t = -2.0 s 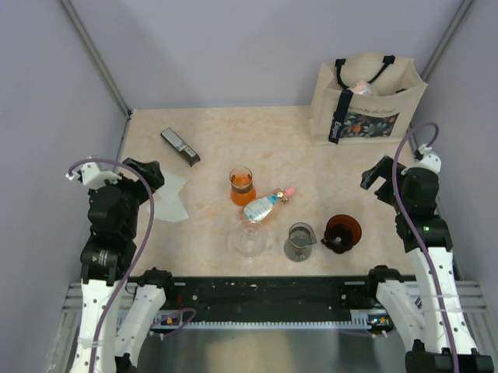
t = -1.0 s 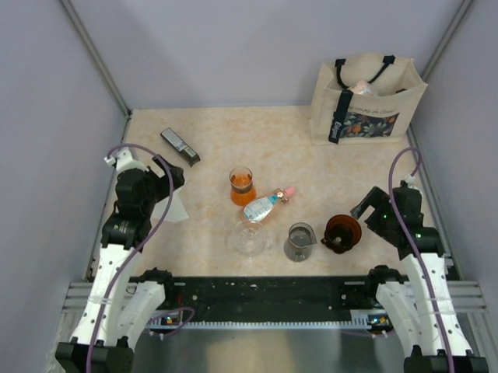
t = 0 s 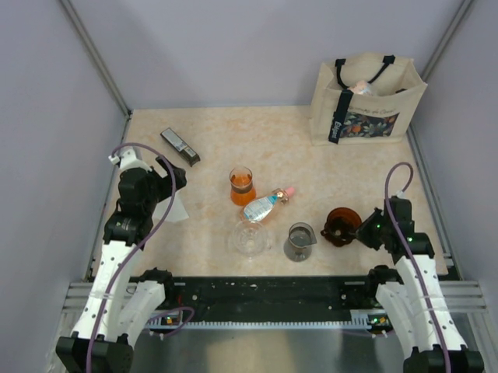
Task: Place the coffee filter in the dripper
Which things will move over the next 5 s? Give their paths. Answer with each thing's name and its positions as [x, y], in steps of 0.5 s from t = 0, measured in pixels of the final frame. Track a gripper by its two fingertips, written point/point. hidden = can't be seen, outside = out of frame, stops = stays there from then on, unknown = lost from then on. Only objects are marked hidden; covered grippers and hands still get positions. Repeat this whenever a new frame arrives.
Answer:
brown coffee dripper: [342, 226] [327, 220] [308, 220] [304, 224] stops
robot's left gripper: [160, 184]/[182, 170] [160, 184]/[183, 171] [160, 185]/[183, 171] [160, 185]/[183, 171] [161, 186]/[184, 172] [161, 187]/[184, 173] [161, 188]/[184, 174] [156, 213]/[176, 193] [151, 221]/[166, 200] [157, 221]/[173, 203] [165, 217]/[182, 203]
robot's right gripper: [352, 232]/[353, 233] [347, 200]/[348, 200] [319, 220]/[320, 220] [316, 223]/[317, 223] [314, 225]/[315, 225] [314, 223]/[320, 224] [305, 210]/[333, 213] [342, 170]/[371, 179] [326, 158]/[357, 163] [328, 165]/[359, 168] [330, 163]/[362, 167]

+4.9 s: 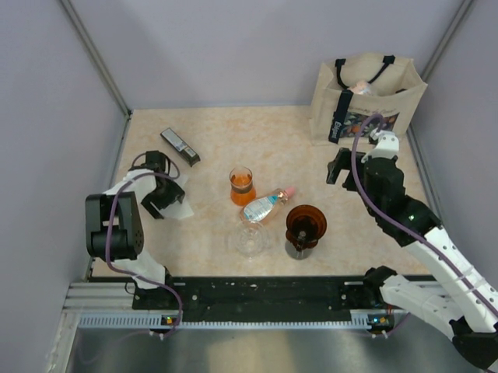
white paper coffee filter: [174, 205] [178, 204] [180, 206] [177, 197] [181, 191] [199, 187] [205, 199] [209, 203] [211, 205] [212, 204] [213, 186]
white paper coffee filter: [174, 205] [178, 204] [180, 206] [177, 197] [181, 191] [199, 187] [205, 199] [209, 203] [211, 205] [212, 208] [206, 207]
robot's left gripper: [164, 217]/[180, 203] [172, 212]/[182, 204] [176, 209]/[177, 208] [169, 201]/[171, 199] [173, 192]/[175, 190] [199, 188]/[201, 187] [201, 200]/[203, 198] [209, 208]/[211, 206] [209, 209]/[211, 207] [206, 211]/[212, 206] [188, 212]/[210, 195]
robot's right gripper: [330, 163]/[361, 167] [331, 165]/[362, 169] [331, 165]/[362, 169] [323, 168]/[354, 167] [311, 174]/[338, 165] [275, 199]/[291, 180] [242, 220]/[249, 192] [216, 221]/[218, 197] [211, 212]/[212, 204] [210, 211]/[211, 210] [213, 202]/[213, 201]

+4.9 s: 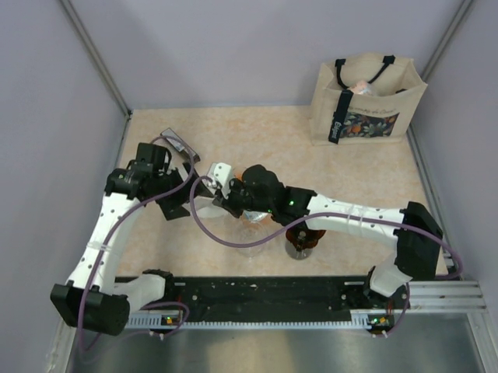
white paper coffee filter: [212, 186] [223, 186] [220, 179] [217, 176] [219, 173] [222, 175] [224, 178] [223, 180] [220, 178] [222, 172] [224, 173]
robot's left gripper: [190, 213]/[212, 196] [175, 213]/[197, 196] [199, 193]/[212, 180] [207, 186]/[219, 175] [212, 187]/[224, 176] [211, 188]/[221, 177] [213, 186]/[220, 177] [218, 184]/[220, 182] [216, 182]/[216, 182] [218, 176]/[218, 176] [221, 179]/[221, 179]
robot's right gripper: [213, 202]/[213, 202] [222, 199]/[222, 199] [234, 185]/[234, 184] [232, 181]/[232, 180] [231, 180]/[232, 180] [228, 185]/[228, 185] [226, 188]/[226, 187] [224, 191]/[225, 191] [222, 202]/[230, 193] [223, 193]/[248, 176] [225, 187]/[251, 173]

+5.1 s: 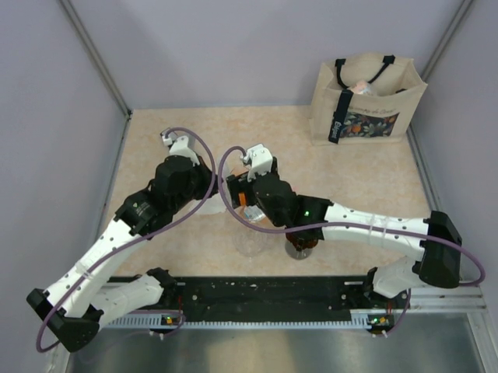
white paper coffee filter: [224, 174] [228, 174] [232, 174] [232, 179] [234, 181] [235, 182] [237, 182] [257, 187] [284, 202] [309, 217] [311, 216]
robot's left gripper: [221, 179]/[221, 179] [222, 176]/[222, 176] [219, 175]/[219, 175] [215, 175]/[215, 175] [218, 176]/[218, 176] [214, 176]/[214, 176] [218, 184]/[227, 184] [204, 177]/[229, 180] [208, 178]/[235, 174] stops
robot's right gripper: [229, 184]/[255, 172] [231, 174]/[248, 168] [240, 174]/[246, 172] [242, 178]/[248, 176] [240, 181]/[251, 176] [250, 178]/[251, 178] [249, 181]/[249, 181] [274, 172]/[275, 172] [314, 212]/[314, 212] [317, 212]/[318, 212] [314, 213]/[319, 212]

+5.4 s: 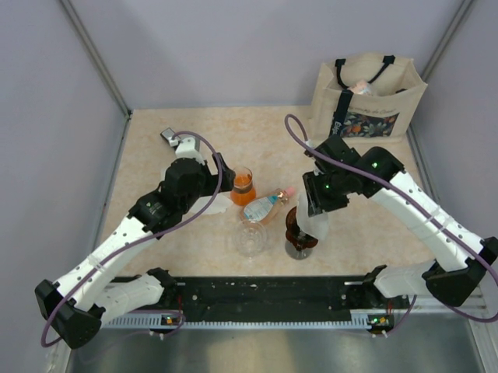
robot's right gripper: [310, 213]/[321, 211] [316, 199]/[326, 196] [319, 210]/[322, 209] [316, 223]/[319, 222] [308, 221]/[310, 220] [304, 229]/[306, 228] [302, 229]/[304, 228] [303, 230]/[305, 229] [302, 233]/[304, 232] stops

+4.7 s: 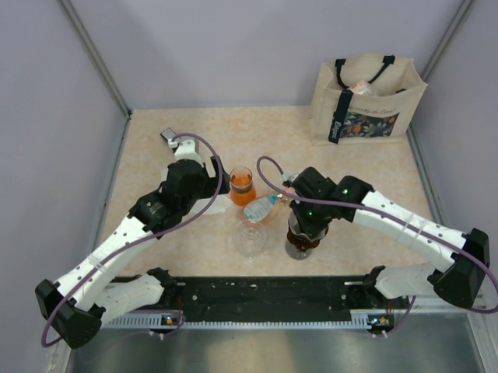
robot's left gripper: [200, 180]/[228, 176] [199, 180]/[227, 176] [199, 180]/[226, 175] [198, 180]/[226, 176] [198, 180]/[226, 176] [198, 180]/[226, 176] [195, 181]/[223, 176] [179, 193]/[207, 183] [174, 211]/[196, 196] stops
robot's right gripper: [302, 234]/[305, 233] [303, 234]/[306, 232] [302, 234]/[307, 231] [301, 233]/[307, 229] [303, 229]/[306, 227] [302, 220]/[305, 218] [297, 199]/[326, 185] [294, 177]/[325, 168] [260, 184]/[284, 170] [239, 225]/[253, 205] [246, 251]/[259, 231]

